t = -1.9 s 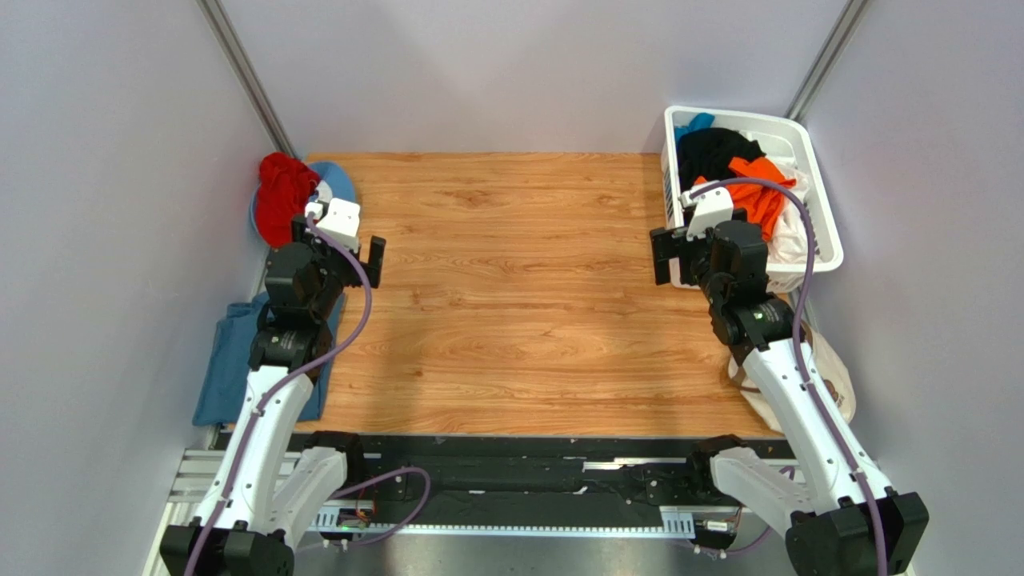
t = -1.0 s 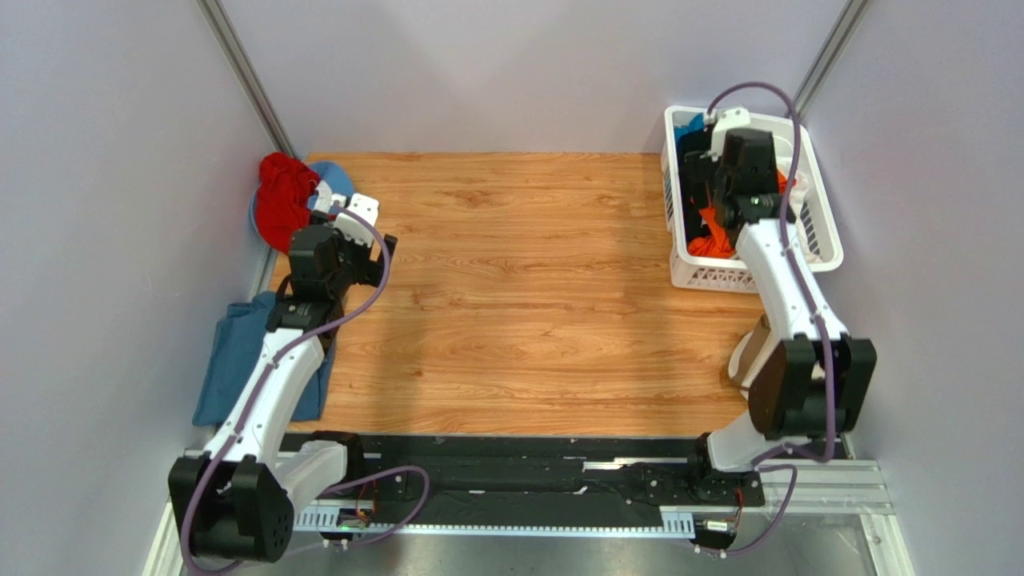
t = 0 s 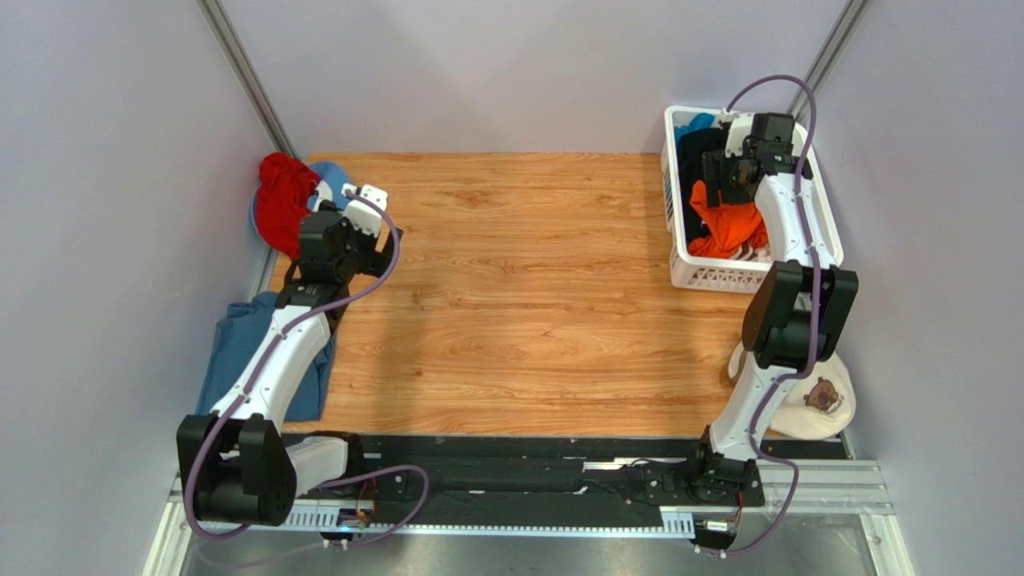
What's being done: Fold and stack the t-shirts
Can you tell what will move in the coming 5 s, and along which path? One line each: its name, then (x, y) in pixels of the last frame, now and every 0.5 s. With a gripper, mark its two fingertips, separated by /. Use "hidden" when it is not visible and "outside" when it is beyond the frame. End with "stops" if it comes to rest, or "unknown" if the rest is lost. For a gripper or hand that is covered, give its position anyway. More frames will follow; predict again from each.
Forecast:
orange t-shirt: (733, 218) (734, 213) (733, 197) (710, 194) (619, 187) (550, 250) (520, 278) (527, 278) stops
left gripper: (398, 232)/(333, 205) (399, 233)/(333, 205) (400, 234)/(334, 206) (400, 233)/(334, 206) (399, 231)/(333, 204) (400, 234)/(334, 207) (401, 237)/(336, 209) (405, 241)/(340, 213) (408, 243)/(350, 214) stops
right gripper: (709, 157)/(765, 157) (732, 163)/(743, 161) (757, 118)/(767, 114) (763, 78)/(773, 73) (605, 101)/(614, 93) (540, 171)/(548, 164) (506, 200)/(514, 194) (549, 203)/(557, 197) (540, 227)/(584, 198) (505, 258)/(555, 224) (505, 265)/(552, 231)

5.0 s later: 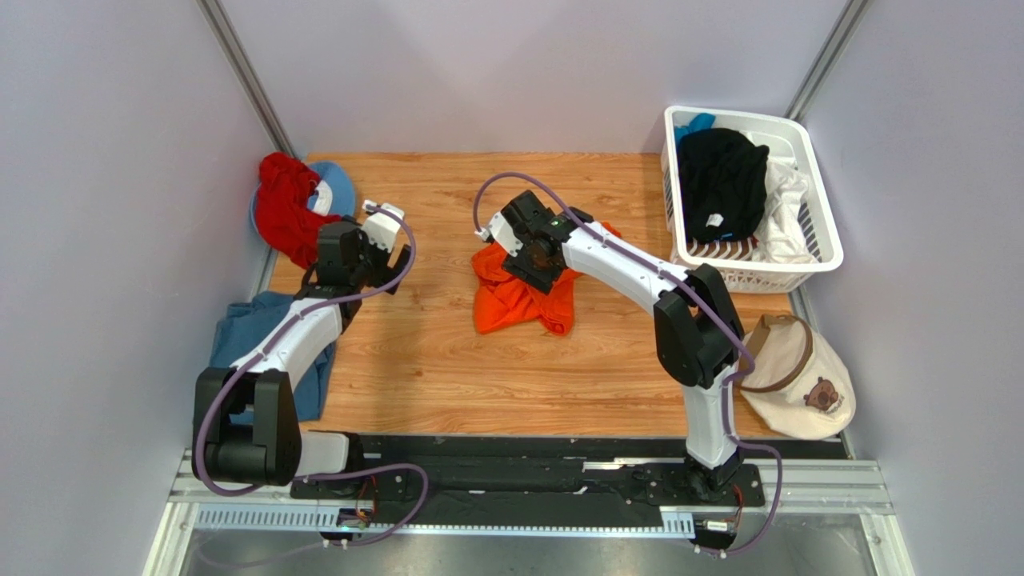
orange t-shirt: (533, 280) (533, 280) (533, 273) (543, 275) (544, 275) (547, 275) (534, 274) (547, 230) (544, 194) (534, 170) (538, 191)
left gripper: (410, 248)/(354, 219) (410, 250)/(354, 219) (433, 260)/(385, 221) (483, 248)/(454, 214) (501, 259)/(480, 224) (494, 256)/(487, 243) (479, 236)/(474, 228) (427, 189)/(421, 181) (400, 131)/(394, 123) (405, 105)/(399, 99) (402, 166)/(396, 159)
right gripper: (506, 266)/(552, 232) (517, 267)/(528, 257) (571, 221)/(581, 215) (601, 229)/(610, 223) (605, 230)/(614, 224) (608, 235)/(617, 228) (634, 227)/(642, 220) (672, 174)/(681, 169) (683, 129)/(693, 122) (669, 101)/(679, 95) (669, 152)/(678, 146)

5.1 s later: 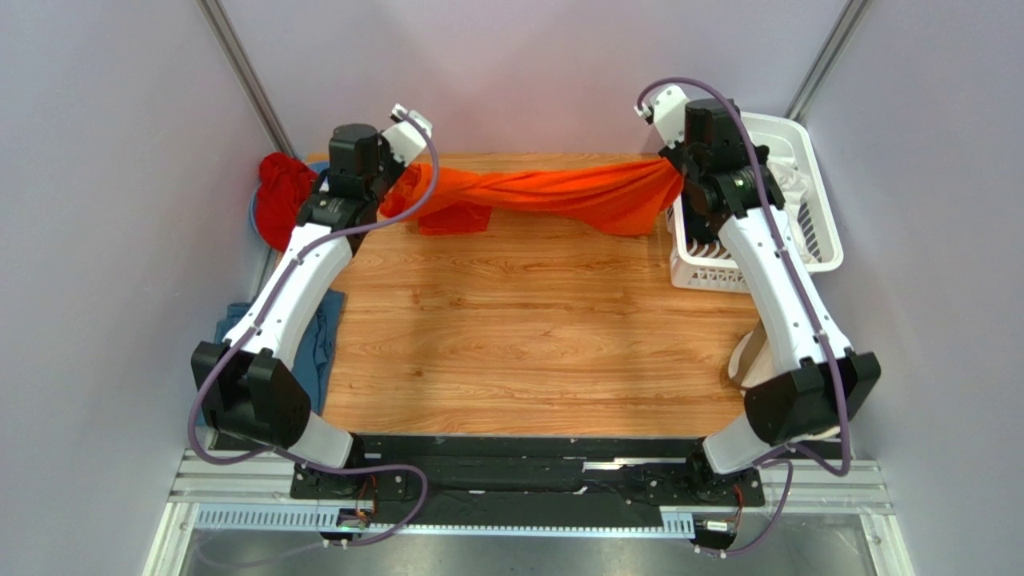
orange t-shirt: (539, 195) (532, 207) (522, 217) (512, 291) stops
left gripper: (402, 178)/(395, 170) (379, 155)/(373, 147) (340, 191)/(332, 183) (347, 205)/(339, 197) (428, 214)/(421, 208) (443, 205)/(396, 162) (455, 282)/(417, 227) (458, 319)/(432, 269) (458, 323)/(434, 272) (461, 350)/(447, 296) (441, 396)/(440, 338)
right gripper: (669, 162)/(678, 155) (699, 151)/(709, 145) (735, 181)/(744, 174) (721, 211)/(730, 204) (650, 225)/(660, 219) (622, 216)/(673, 189) (601, 315)/(649, 272) (591, 373)/(633, 328) (593, 381)/(629, 342) (601, 378)/(609, 370) (606, 365)/(614, 357)

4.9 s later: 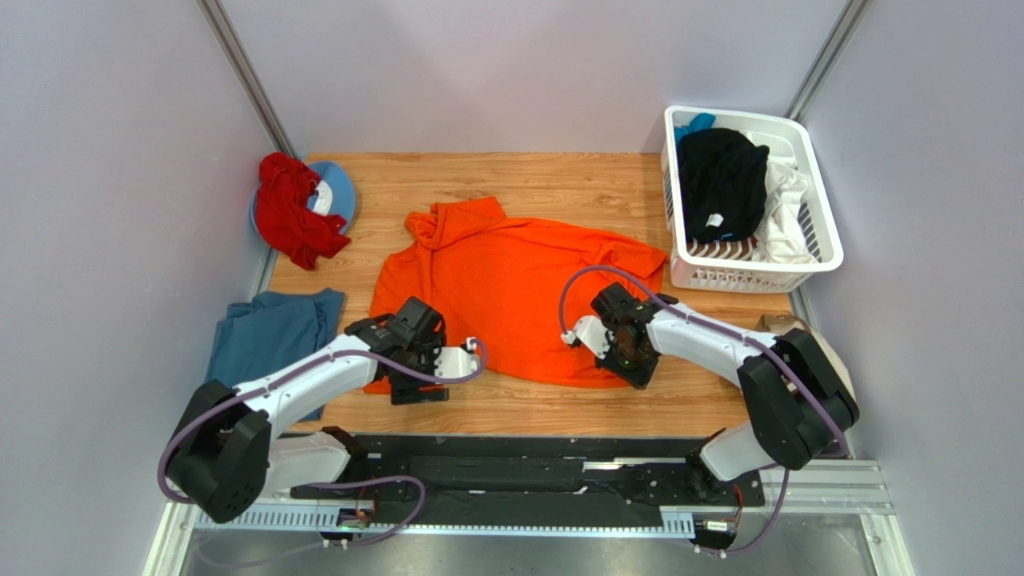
orange t-shirt: (510, 298) (510, 293) (510, 291) (510, 291) (512, 289) (517, 269) (496, 251) (478, 281) (534, 156) (517, 97) (526, 196)
left gripper: (443, 395)/(442, 338) (427, 403)/(428, 344) (419, 407)/(419, 353) (416, 384)/(416, 369) (417, 359)/(416, 350) (396, 275)/(391, 266) (338, 209)/(333, 199) (258, 154)/(250, 143) (347, 23)/(341, 15) (321, 44)/(315, 33) (373, 199)/(367, 188)
right gripper: (605, 366)/(613, 358) (618, 355)/(626, 347) (621, 349)/(629, 341) (622, 347)/(630, 339) (629, 338)/(637, 330) (650, 273)/(658, 266) (685, 223)/(694, 217) (727, 176)/(737, 168) (691, 58)/(700, 51) (713, 70)/(723, 64) (675, 200)/(684, 193)

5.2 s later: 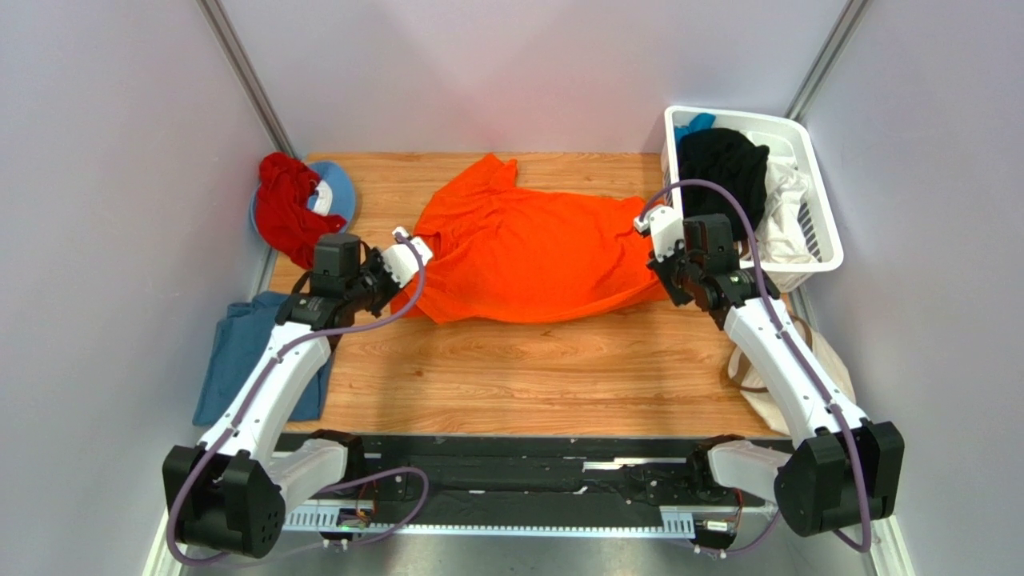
orange t-shirt: (531, 250) (531, 175) (526, 114) (499, 168) (519, 171) (516, 88) (522, 161) (533, 252) (531, 275) (529, 287) (527, 298)
left gripper: (402, 278)/(395, 269) (370, 131)/(363, 124) (316, 30)/(309, 23) (294, 51)/(288, 41) (337, 19)/(330, 10) (323, 15)/(317, 7) (357, 148)/(350, 139) (404, 284)/(399, 274) (411, 337)/(408, 328) (406, 358)/(403, 349) (407, 374)/(396, 340)
right gripper: (654, 267)/(662, 259) (679, 137)/(688, 131) (719, 56)/(729, 49) (734, 85)/(743, 79) (700, 59)/(709, 53) (694, 53)/(704, 46) (681, 164)/(691, 158) (665, 268)/(674, 261) (665, 299)/(675, 292) (666, 314)/(676, 308) (662, 323)/(691, 304)

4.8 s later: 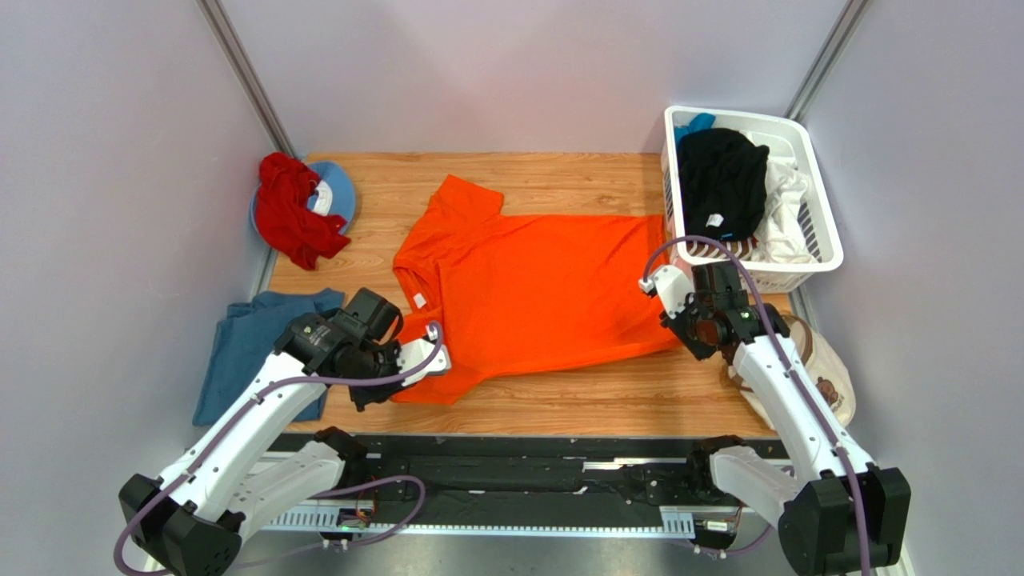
orange t-shirt: (528, 293) (525, 304) (525, 304) (525, 304) (525, 304) (524, 304) (519, 298) (505, 283) (497, 273) stops
white laundry basket with clothes: (750, 197) (750, 197) (750, 197) (750, 197) (750, 197) (750, 197) (749, 197) (747, 198) (744, 198) (694, 197) (698, 195)
left gripper: (403, 362)/(400, 352) (413, 389)/(392, 325) (455, 258)/(428, 205) (465, 199)/(449, 163) (469, 198)/(455, 167) (469, 201)/(460, 176) (467, 191)/(460, 176) (454, 183)/(448, 166) (453, 184)/(446, 144) stops
right gripper: (666, 320)/(675, 314) (658, 326)/(710, 291) (637, 230)/(687, 200) (627, 200)/(671, 175) (626, 193)/(667, 173) (625, 192)/(667, 173) (624, 195)/(660, 177) (622, 197)/(635, 189) (618, 195)/(632, 187) (573, 195)/(611, 174) (579, 192)/(619, 170)

